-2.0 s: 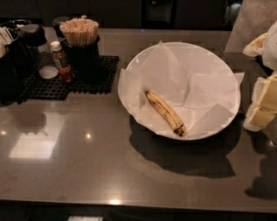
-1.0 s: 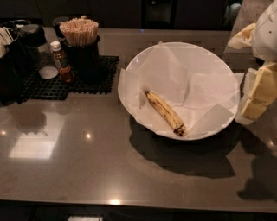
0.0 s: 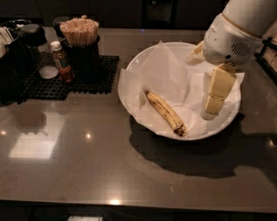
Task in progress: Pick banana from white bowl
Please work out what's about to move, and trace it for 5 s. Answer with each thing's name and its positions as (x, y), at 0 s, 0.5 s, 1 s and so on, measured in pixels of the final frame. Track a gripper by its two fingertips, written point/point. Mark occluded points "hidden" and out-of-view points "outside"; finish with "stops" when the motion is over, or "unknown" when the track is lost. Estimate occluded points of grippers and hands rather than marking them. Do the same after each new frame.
robot gripper with yellow fingers: (206, 117)/(188, 62) (198, 118)/(180, 67) (191, 113)/(178, 68) (184, 103)/(178, 80) (181, 93)/(179, 88) (184, 102)/(178, 79) (192, 110)/(180, 66) (193, 96)/(177, 60) (193, 88)/(174, 54) (192, 86)/(174, 53) (190, 84)/(174, 54)

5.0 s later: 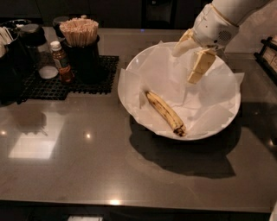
robot gripper with yellow fingers: (190, 84)/(174, 54) (188, 88)/(173, 60) (190, 93)/(175, 65) (193, 92)/(182, 60) (191, 99)/(181, 69) (188, 110)/(178, 81) (187, 116)/(177, 83) (177, 114)/(170, 89) (172, 112)/(168, 91) (167, 111)/(165, 92) (164, 111)/(165, 91)

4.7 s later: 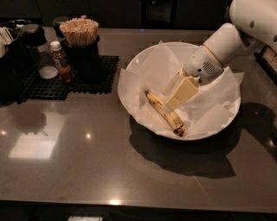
spotted yellow banana: (167, 113) (167, 113) (167, 113) (167, 113) (168, 115) (169, 118) (169, 121) (174, 113) (177, 110) (176, 112) (173, 116)
white paper liner: (178, 94) (178, 94) (178, 94) (178, 94) (179, 95) (179, 97) (177, 99) (180, 94) (181, 92) (179, 92) (176, 97)
robot gripper with yellow fingers: (165, 110)/(164, 93) (164, 112)/(166, 90) (160, 115)/(167, 92) (156, 119)/(166, 97) (156, 121)/(164, 103) (157, 122)/(163, 109) (158, 122)/(162, 114) (163, 113)/(165, 106) (166, 109)/(169, 103) (165, 110)/(167, 105) (161, 115)/(163, 109)

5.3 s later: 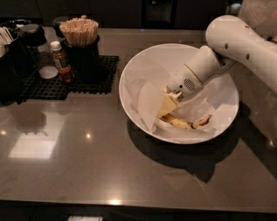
spotted yellow banana: (171, 118) (170, 118) (169, 117) (161, 109) (153, 101) stops
white bowl: (179, 94) (179, 94) (179, 94) (176, 90) (173, 87) stops
white paper liner: (174, 99) (174, 99) (176, 99) (172, 93) (169, 88) stops
robot gripper with yellow fingers: (158, 118)/(161, 112) (158, 118)/(160, 110) (158, 117)/(158, 106) (157, 114)/(157, 97) (156, 110)/(156, 88) (155, 99)/(159, 79) (149, 95)/(158, 73) (146, 98)/(157, 77) (148, 101)/(158, 81) (153, 103)/(162, 84) (155, 103)/(164, 85)

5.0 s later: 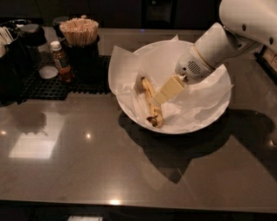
robot gripper with yellow fingers: (155, 103)/(164, 85) (152, 107)/(161, 90) (151, 110)/(159, 93) (150, 110)/(157, 97) (150, 110)/(154, 101) (151, 109)/(154, 102) (156, 102)/(157, 99) (162, 99)/(161, 95) (164, 96)/(163, 92) (162, 96)/(162, 90) (157, 98)/(160, 88)

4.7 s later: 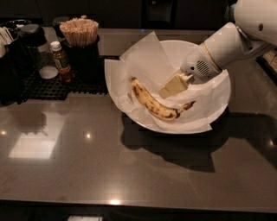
robot gripper with yellow fingers: (161, 97)/(161, 89) (155, 99)/(160, 88) (152, 102)/(160, 87) (151, 106)/(161, 85) (149, 106)/(159, 86) (148, 105)/(157, 88) (146, 107)/(156, 92) (145, 109)/(153, 98) (146, 108)/(151, 100) (148, 107)/(153, 99) (150, 106)/(155, 98)

